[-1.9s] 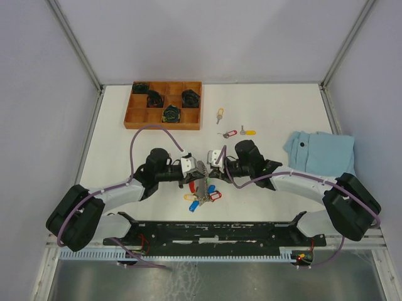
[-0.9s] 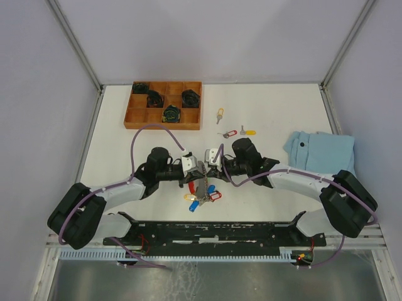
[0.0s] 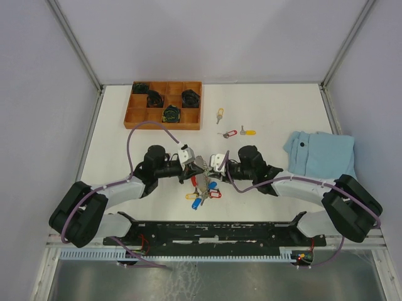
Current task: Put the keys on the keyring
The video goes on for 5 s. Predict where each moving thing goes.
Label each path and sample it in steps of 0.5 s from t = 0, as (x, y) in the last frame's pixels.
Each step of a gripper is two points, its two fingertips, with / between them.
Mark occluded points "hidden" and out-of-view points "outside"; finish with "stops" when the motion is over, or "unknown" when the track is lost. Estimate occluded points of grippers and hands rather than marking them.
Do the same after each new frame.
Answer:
robot's right gripper: (209, 175)/(209, 172) (209, 175)/(210, 169) (205, 170)/(207, 166) (207, 168)/(207, 168) (209, 168)/(209, 168) (208, 166)/(208, 166) (207, 167)/(207, 167) (207, 168)/(207, 168) (206, 168)/(206, 168) (208, 170)/(208, 170) (210, 169)/(210, 169)

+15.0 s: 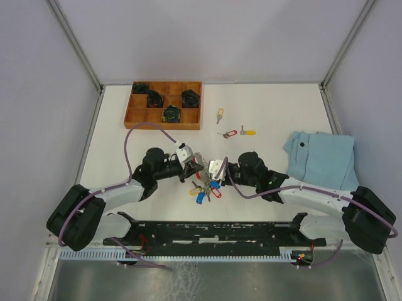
robot's right gripper: (211, 174)/(212, 170) (212, 171)/(213, 167) (210, 170)/(211, 166) stops

